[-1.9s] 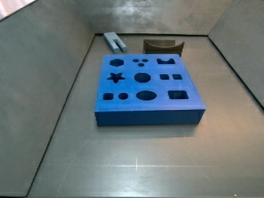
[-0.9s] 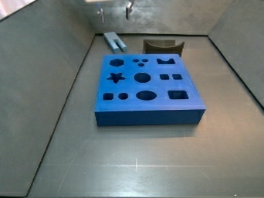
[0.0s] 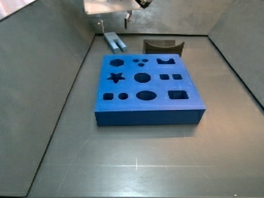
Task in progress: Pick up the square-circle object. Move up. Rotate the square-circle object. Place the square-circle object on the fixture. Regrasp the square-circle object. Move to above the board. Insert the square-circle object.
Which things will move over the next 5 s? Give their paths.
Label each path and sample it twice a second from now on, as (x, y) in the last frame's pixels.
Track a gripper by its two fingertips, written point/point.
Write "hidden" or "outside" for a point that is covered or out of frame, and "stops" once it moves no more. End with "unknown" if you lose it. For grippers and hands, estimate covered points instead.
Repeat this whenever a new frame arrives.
light blue two-pronged square-circle peg: (115, 42) (115, 42) (115, 42) (114, 41) (113, 41) (113, 41) (114, 33) (113, 35) (111, 38) (108, 38) (108, 38)
gripper: (126, 29)/(106, 32) (125, 36)/(106, 39) (123, 43)/(104, 45) (117, 43)/(109, 44) (117, 42)/(109, 43) (117, 42)/(109, 43) (118, 34)/(109, 36) (117, 36)/(107, 37) (116, 40)/(106, 41) stops

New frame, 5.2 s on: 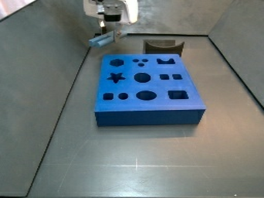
light blue two-pronged square-circle peg: (108, 38) (108, 38) (109, 38) (108, 38) (109, 37) (110, 37) (110, 38) (110, 38) (110, 40) (110, 46) (110, 47)
gripper: (115, 41)/(107, 39) (114, 42)/(109, 39) (112, 42)/(110, 38) (111, 42)/(112, 38) (109, 42)/(114, 39) (108, 41)/(115, 39) (107, 41)/(116, 39) (106, 40)/(116, 40) (106, 41)/(116, 41) (106, 49)/(116, 49) (101, 45)/(123, 45)

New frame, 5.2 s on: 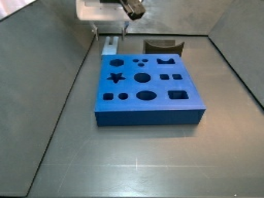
gripper: (100, 40)/(123, 40) (100, 32)/(123, 32) (99, 33)/(122, 31) (101, 35)/(120, 30) (104, 36)/(117, 29) (108, 37)/(113, 29) (112, 37)/(109, 29) (116, 36)/(106, 29) (119, 35)/(103, 30) (122, 34)/(100, 31) (122, 33)/(99, 32)

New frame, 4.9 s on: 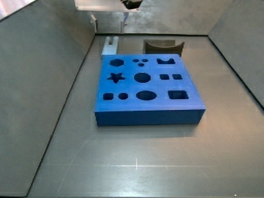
light blue two-pronged square-circle peg: (110, 47) (110, 47) (110, 47) (110, 47) (110, 46) (110, 44) (109, 35) (109, 27) (107, 17) (106, 5) (109, 1)
gripper: (122, 33)/(99, 32) (121, 37)/(99, 36) (122, 45)/(100, 44) (122, 49)/(100, 47) (122, 51)/(101, 50) (116, 46)/(106, 45) (116, 38)/(106, 37) (116, 29)/(106, 29) (116, 20)/(105, 20) (115, 8)/(103, 8) (117, 2)/(105, 2)

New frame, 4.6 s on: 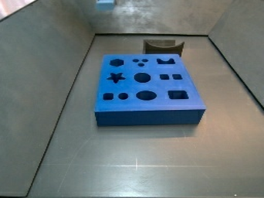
light blue two-pronged square-circle peg: (106, 3) (109, 1) (123, 3) (135, 2) (148, 0) (156, 1) (164, 1) (166, 16) (166, 29) (166, 40) (165, 43)
gripper: (115, 5)/(103, 5) (119, 2)/(107, 2) (131, 7)/(118, 7) (144, 11)/(130, 11) (155, 7)/(142, 8) (163, 5)/(150, 6) (173, 5)/(159, 6) (172, 21)/(160, 21) (171, 42)/(159, 41) (171, 45)/(160, 44) (180, 36)/(155, 35)

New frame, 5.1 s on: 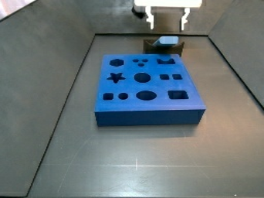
gripper: (182, 31)/(155, 30) (185, 12)/(157, 11) (170, 13)/(141, 12) (156, 13)/(127, 12) (143, 42)/(117, 38) (140, 47)/(119, 37) (138, 48)/(122, 32) (137, 49)/(127, 27) (132, 48)/(131, 22) (128, 48)/(132, 21) (129, 48)/(131, 20)

